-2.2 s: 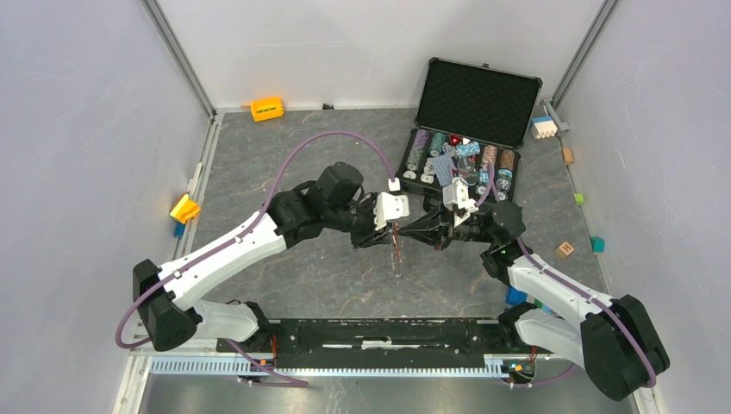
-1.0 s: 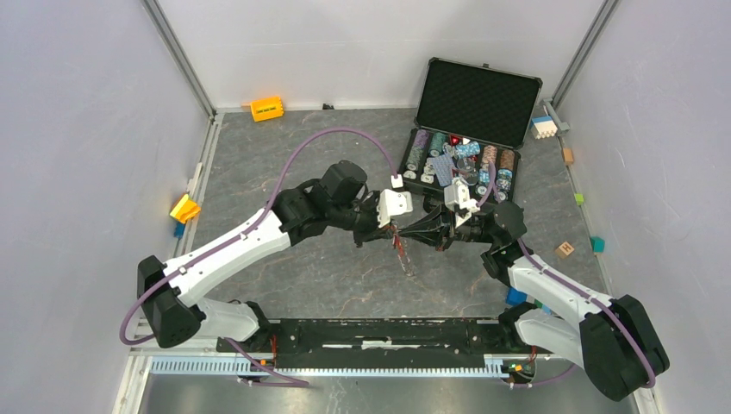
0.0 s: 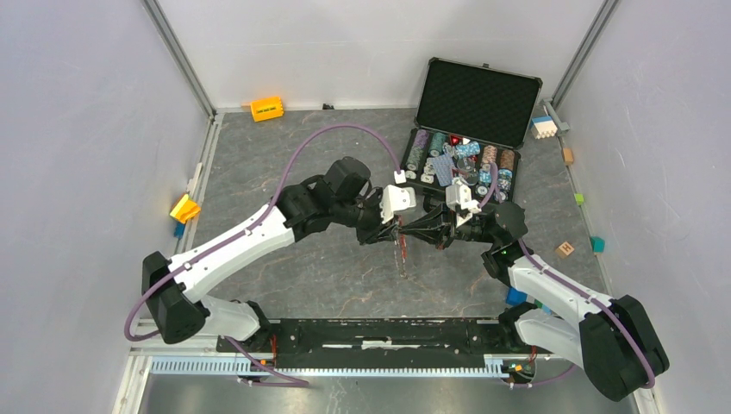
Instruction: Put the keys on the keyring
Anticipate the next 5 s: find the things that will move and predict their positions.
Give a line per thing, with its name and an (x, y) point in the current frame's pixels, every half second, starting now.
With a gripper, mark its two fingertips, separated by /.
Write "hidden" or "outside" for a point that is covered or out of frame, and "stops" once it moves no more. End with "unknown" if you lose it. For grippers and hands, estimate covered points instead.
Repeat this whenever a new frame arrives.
metal keyring holder with red handle: (401, 246) (400, 249) (400, 251) (400, 250) (399, 251) (390, 241) (384, 237) (386, 244) (387, 251) (391, 259) (398, 259)
key with black tag: (397, 239) (397, 241) (396, 243) (396, 243) (394, 242) (387, 234) (382, 231) (383, 236) (384, 242) (388, 249) (394, 248)
robot's left gripper: (394, 230)/(396, 238) (396, 227)/(396, 236) (396, 235)/(396, 240) (397, 234)/(397, 236) (395, 234)/(395, 234) (387, 223)/(387, 223) (383, 219)/(383, 219) (380, 220)/(380, 220) (381, 231)/(381, 231) (389, 241)/(389, 241) (395, 241)/(395, 241)
robot's right gripper: (399, 228)/(399, 228) (399, 229)/(399, 229) (399, 230)/(399, 230) (399, 230)/(399, 230) (399, 230)/(399, 230) (398, 231)/(399, 223) (398, 237)/(399, 223) (398, 236)/(400, 223) (407, 228)/(410, 213) (405, 239)/(405, 222) (401, 242)/(400, 232)

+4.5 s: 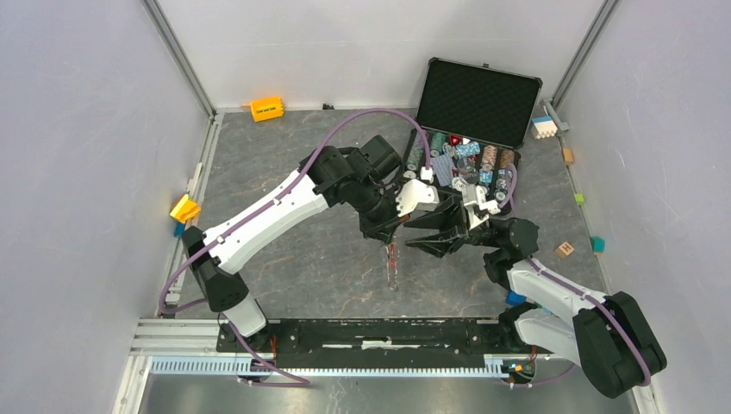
robot's right gripper: (405, 240)/(404, 223) (401, 242)/(400, 232) (400, 243)/(399, 233) (402, 243)/(401, 231) (403, 245)/(402, 232) (400, 247)/(399, 234) (400, 247)/(398, 238) (397, 246)/(396, 239) (395, 241)/(395, 241) (396, 238)/(396, 238) (400, 231)/(400, 231)

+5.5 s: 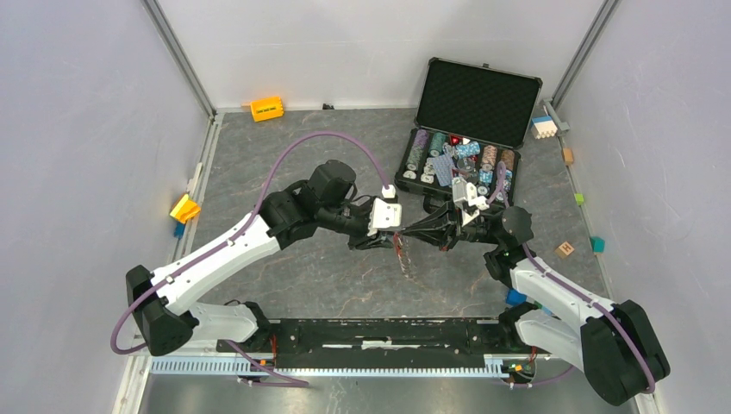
robot's left gripper: (395, 235)/(394, 245) (397, 231)/(397, 240) (399, 239)/(399, 239) (398, 234)/(398, 238) (400, 234)/(399, 240) (399, 231)/(399, 236) (400, 229)/(400, 234) (403, 231)/(403, 234) (403, 231)/(403, 231) (393, 224)/(393, 224) (391, 226)/(391, 226)

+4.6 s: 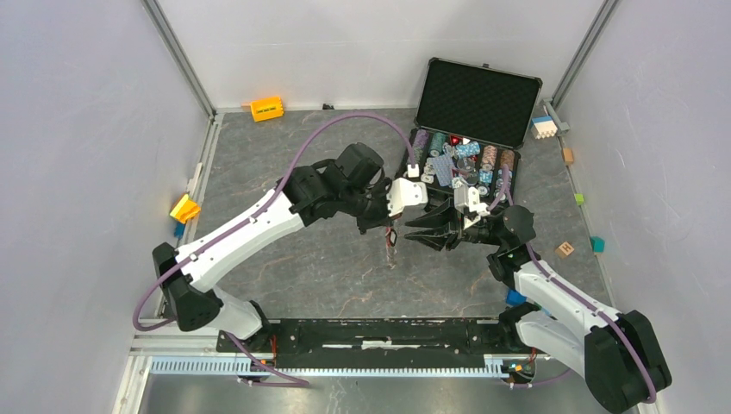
metal keyring holder with red handle: (391, 240) (391, 248) (391, 257) (393, 260) (394, 262) (395, 263) (395, 264) (395, 263) (397, 262) (402, 253) (404, 248)
key with black tag: (392, 237) (391, 240) (389, 248) (391, 251) (393, 253) (394, 255) (394, 256) (393, 255) (394, 254) (398, 246) (400, 240)
robot's left gripper: (393, 224)/(393, 224) (391, 227)/(391, 227) (391, 235)/(391, 235) (393, 238)/(393, 238) (394, 240)/(394, 240) (395, 241)/(395, 241) (395, 243)/(395, 243) (394, 243)/(394, 243) (394, 244)/(394, 244) (393, 237)/(394, 244) (391, 232)/(392, 242)
robot's right gripper: (405, 233)/(406, 223) (404, 233)/(405, 221) (402, 233)/(403, 225) (399, 239)/(399, 231) (397, 240)/(397, 236) (397, 240)/(397, 237) (397, 240)/(397, 239) (396, 240)/(396, 240) (397, 240)/(397, 240) (401, 232)/(401, 232) (406, 225)/(406, 225)

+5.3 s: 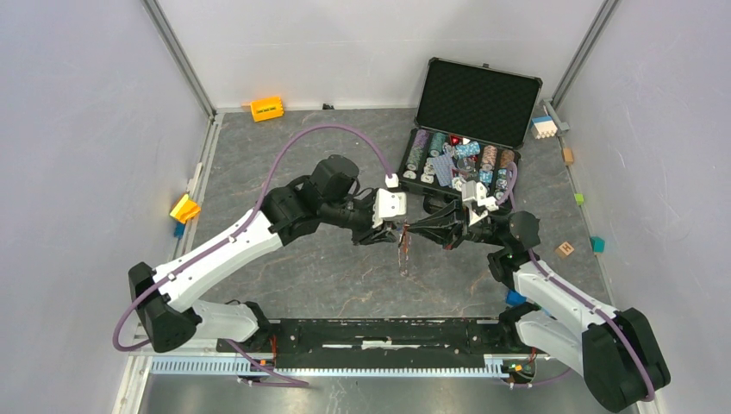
metal keyring holder with red handle: (404, 247) (405, 246) (409, 241) (414, 242) (419, 242) (415, 244) (411, 247) stops

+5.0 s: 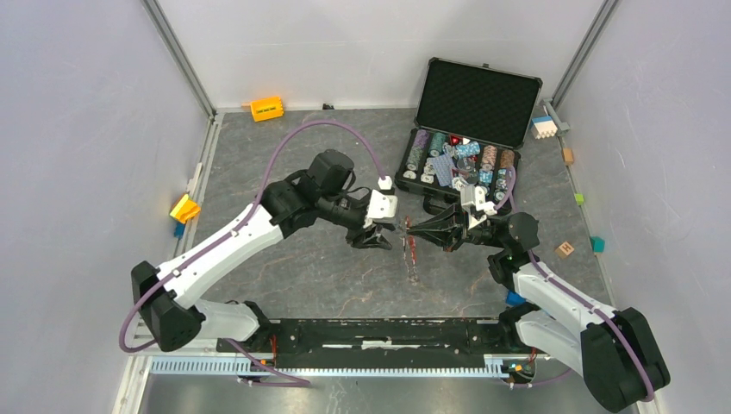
robot's left gripper: (395, 230)/(392, 247) (399, 237)/(397, 250) (401, 236)/(398, 249) (398, 234)/(395, 247) (401, 230)/(398, 243) (401, 229)/(398, 242) (404, 230)/(401, 243) (406, 232)/(403, 243) (406, 233)/(405, 241) (406, 235)/(406, 235) (399, 229)/(399, 229)

